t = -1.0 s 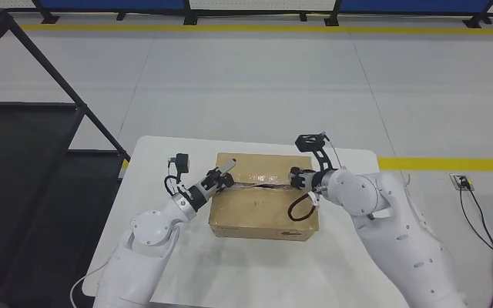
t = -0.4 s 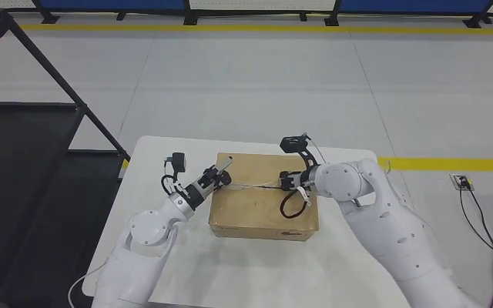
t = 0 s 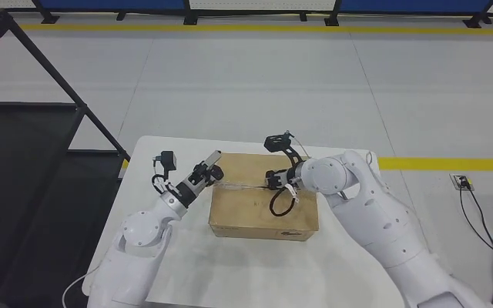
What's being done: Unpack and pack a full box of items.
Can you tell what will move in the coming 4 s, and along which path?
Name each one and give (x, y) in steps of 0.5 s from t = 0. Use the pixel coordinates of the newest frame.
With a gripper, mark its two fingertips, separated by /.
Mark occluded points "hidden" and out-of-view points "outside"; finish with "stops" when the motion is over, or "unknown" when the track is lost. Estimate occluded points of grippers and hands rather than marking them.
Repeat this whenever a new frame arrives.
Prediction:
taped cardboard box: (263, 197) (262, 197) (252, 198) (246, 197) (247, 197) (256, 195) (267, 194) (273, 192) (273, 192)
robot's left gripper: (218, 169)/(219, 152) (201, 164)/(197, 145) (187, 163)/(178, 145) (181, 169)/(175, 149) (196, 175)/(197, 155) (206, 179)/(208, 161) (207, 176)/(209, 158) (209, 174)/(212, 157) (209, 172)/(213, 155)
robot's right gripper: (265, 180)/(265, 180) (249, 182)/(249, 182) (233, 172)/(234, 172) (224, 185)/(225, 184) (216, 179)/(216, 179) (228, 177)/(229, 176) (247, 175)/(247, 175) (279, 175)/(279, 175) (300, 177)/(300, 177)

